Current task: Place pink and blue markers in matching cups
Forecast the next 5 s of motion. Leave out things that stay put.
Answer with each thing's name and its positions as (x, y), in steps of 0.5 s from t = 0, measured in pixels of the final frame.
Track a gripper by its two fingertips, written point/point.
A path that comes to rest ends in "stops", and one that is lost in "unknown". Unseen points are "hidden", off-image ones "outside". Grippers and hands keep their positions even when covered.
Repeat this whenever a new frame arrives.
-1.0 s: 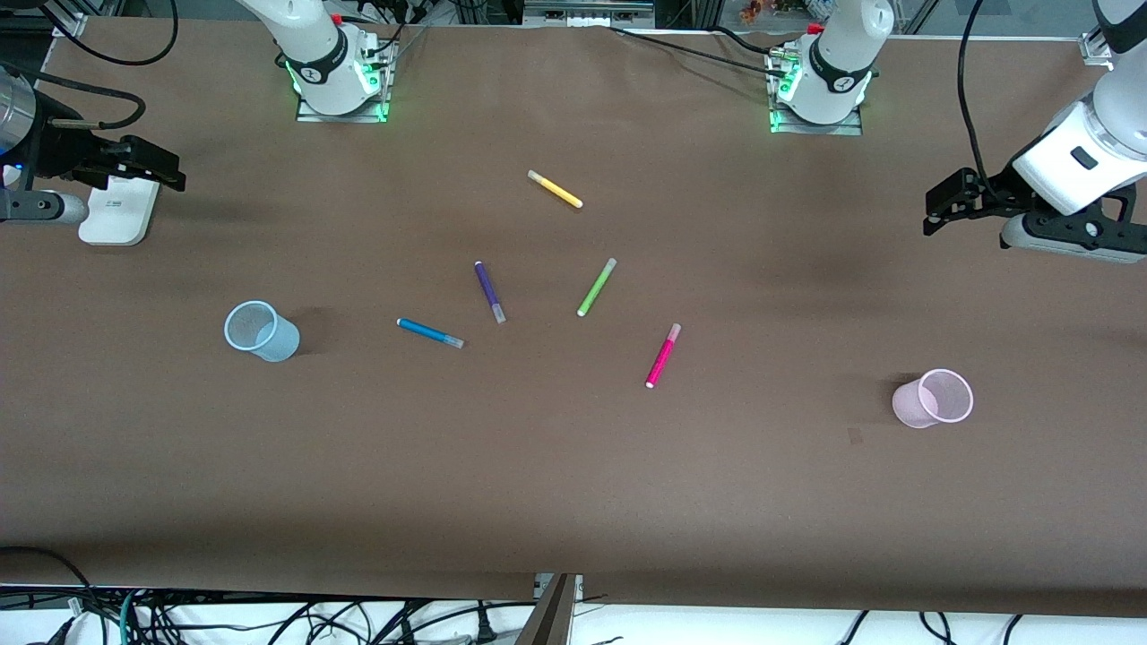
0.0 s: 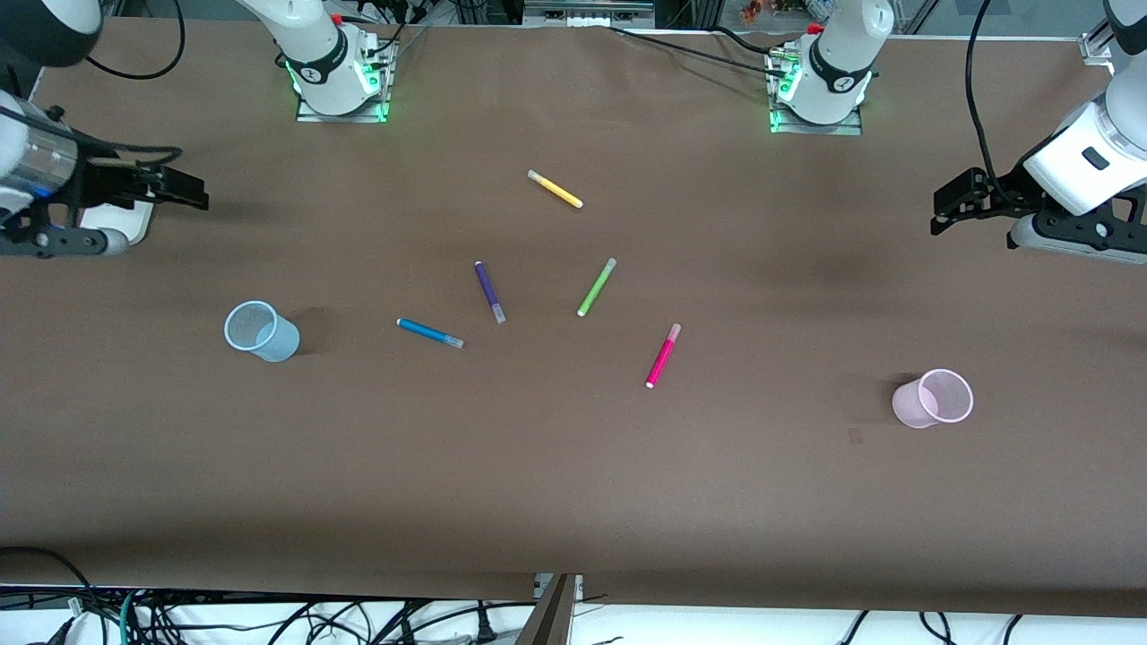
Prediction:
blue marker: (430, 333) (430, 333) (430, 333) (430, 333) hidden hidden hidden hidden (366, 353) (326, 340) (262, 320)
robot's left gripper: (934, 230)/(1004, 242) (928, 231)/(997, 244) (844, 313)/(903, 329) (716, 353)/(765, 369) (657, 337)/(702, 351) (652, 339)/(692, 349) (664, 342)/(675, 345) (702, 331)/(711, 332) (825, 296)/(836, 300) (988, 337)/(999, 344) (994, 377)/(1002, 385)
robot's right gripper: (134, 203)/(203, 203) (230, 264)/(291, 252) (308, 321)/(357, 294) (395, 331)/(435, 299) (418, 356)/(453, 322) (427, 358)/(459, 325) (434, 355)/(458, 330) (444, 347)/(449, 341) (408, 362)/(413, 354) (331, 342)/(334, 333) (276, 321)/(276, 311)

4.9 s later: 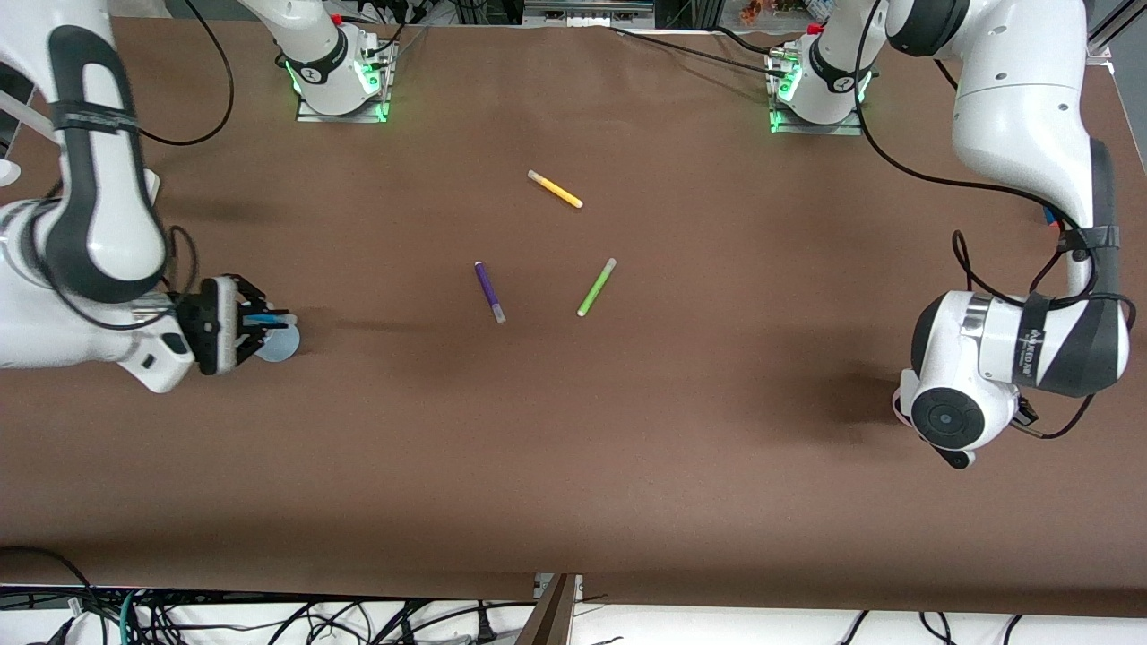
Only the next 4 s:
blue marker: (267, 321) (237, 314) (249, 319) (253, 324) (262, 333) stops
robot's left gripper: (997, 376)/(1006, 384) (1003, 380)/(1012, 388) (985, 378)/(995, 388) (952, 356)/(992, 396) (905, 318)/(975, 343) (938, 295)/(1012, 307) (919, 258)/(990, 269) (927, 256)/(997, 265) (928, 248)/(998, 258)
robot's right gripper: (285, 324)/(285, 315) (255, 309)/(254, 300) (271, 313)/(269, 304) (266, 320)/(263, 304) (239, 353)/(240, 300) (198, 355)/(221, 308) (201, 316)/(251, 293) (204, 263)/(267, 266) (125, 193)/(196, 198)

